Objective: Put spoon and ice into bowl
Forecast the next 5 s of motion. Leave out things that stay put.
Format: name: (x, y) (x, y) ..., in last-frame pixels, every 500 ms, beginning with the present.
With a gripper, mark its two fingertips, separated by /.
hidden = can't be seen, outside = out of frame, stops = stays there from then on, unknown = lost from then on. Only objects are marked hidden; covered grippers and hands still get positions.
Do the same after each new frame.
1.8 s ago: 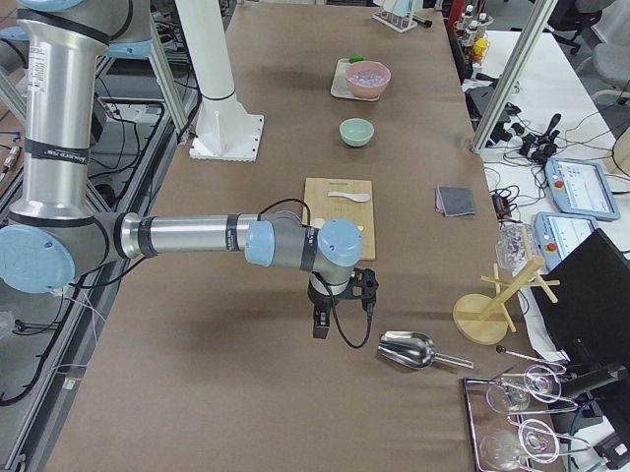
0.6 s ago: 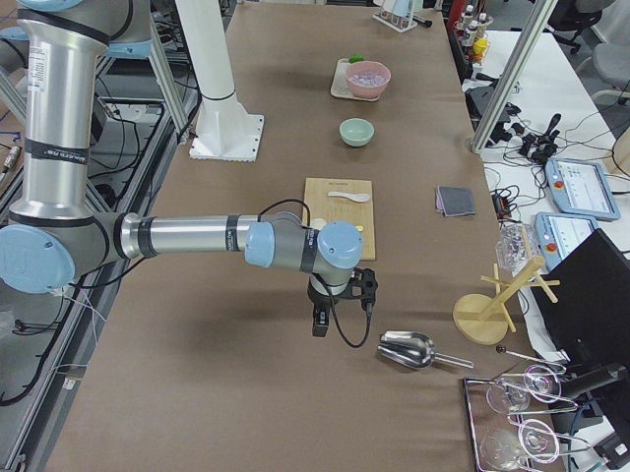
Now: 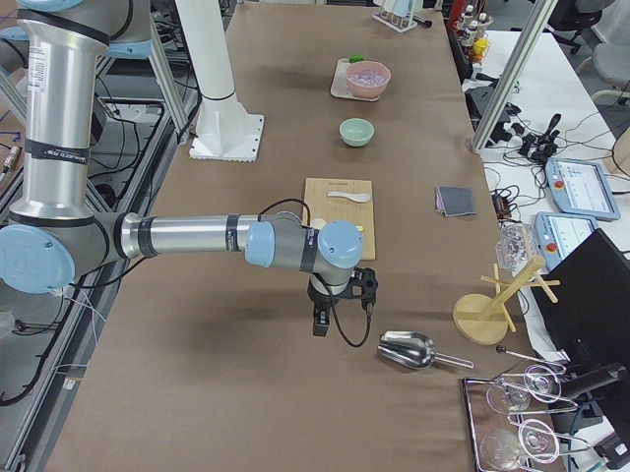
robot's left gripper: outside outside outside outside outside outside outside (375, 6)/(369, 12) (374, 31)/(370, 36) (370, 61)/(366, 67) (371, 67)/(367, 74)
robot's right gripper: (319, 295)/(317, 329) (320, 293)/(318, 327) (320, 292)/(319, 326) (322, 284)/(321, 318) (323, 282)/(322, 316) (325, 279)/(324, 313) (334, 273)/(335, 306) (355, 245)/(353, 278) (360, 247)/(362, 280) (363, 246)/(365, 279) (363, 239)/(366, 271)

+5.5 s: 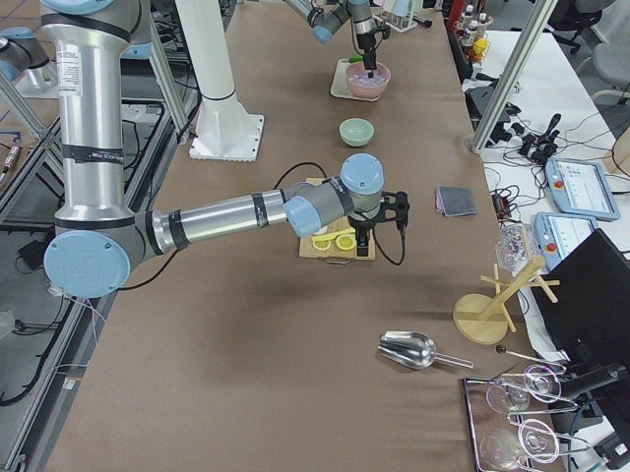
robot's right gripper: (363, 220)/(363, 250) (361, 206)/(358, 234) (361, 198)/(358, 225) (364, 188)/(360, 215) (364, 186)/(361, 212) stops

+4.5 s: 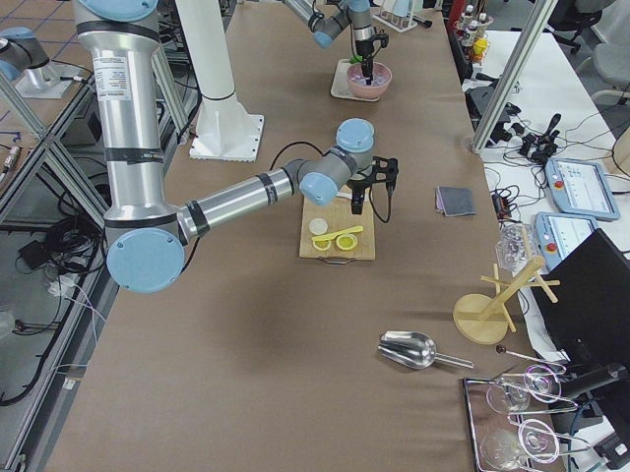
white spoon: (350, 197) (350, 197) (350, 197) (350, 197) (350, 197) (350, 197) (350, 196) (350, 196) (350, 196) (352, 190) (354, 178)
clear ice cube: (368, 82) (368, 82) (370, 79) (373, 74) (377, 71) (380, 67) (381, 66) (382, 66) (382, 66) (381, 67) hidden
robot's left gripper: (368, 81)/(367, 85) (367, 81)/(366, 85) (367, 82)/(366, 84) (371, 75)/(370, 76) (375, 70)/(375, 71) (379, 66)/(378, 67) (381, 66)/(381, 67) (381, 66)/(381, 67) (381, 66)/(381, 67) (380, 67)/(380, 68) (378, 74)/(377, 75)
robot's right gripper: (362, 185)/(359, 210) (362, 183)/(359, 209) (362, 183)/(359, 209) (361, 182)/(358, 208) (352, 180)/(351, 204) (346, 177)/(344, 198) (344, 181)/(342, 200) (342, 186)/(341, 201) (341, 191)/(340, 202) (344, 189)/(343, 193) (350, 177)/(350, 181)

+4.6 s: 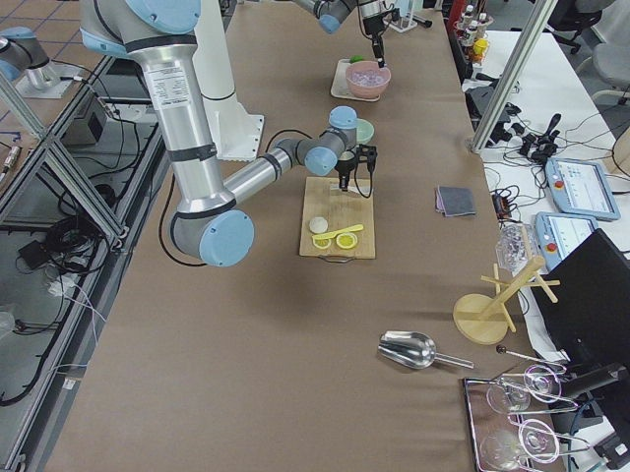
white spoon: (352, 188) (354, 174) (356, 160) (357, 146) (355, 138) (352, 131) (350, 128) (350, 129) hidden hidden hidden
clear ice cube: (381, 67) hidden hidden hidden hidden hidden (355, 138) (355, 138) hidden hidden hidden
robot's left gripper: (380, 67)/(380, 68) (374, 82)/(373, 84) (358, 113)/(358, 115) (352, 123)/(351, 126) (365, 96)/(361, 102) (383, 62)/(378, 68) (388, 48)/(382, 53) (390, 45)/(383, 51) (389, 45)/(383, 51) (390, 31)/(383, 38) (385, 10)/(378, 20)
robot's right gripper: (345, 186)/(345, 190) (352, 171)/(352, 175) (356, 151)/(355, 155) (351, 144)/(351, 148) (342, 138)/(342, 142) (342, 129)/(342, 132) (343, 123)/(343, 126) (345, 119)/(345, 122) (351, 110)/(350, 124) (360, 122)/(363, 142) (361, 165)/(364, 188)

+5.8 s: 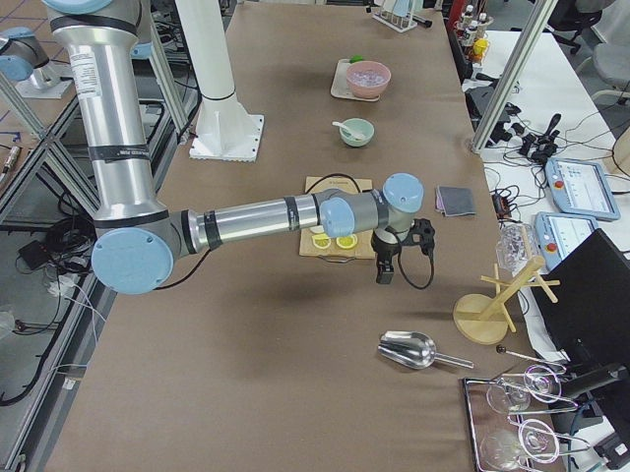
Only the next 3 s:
robot's left gripper: (369, 3)/(366, 12) outside/(360, 4) outside outside stops
robot's right gripper: (376, 251)/(379, 279) (354, 289)/(356, 322) (349, 296)/(349, 330) stops

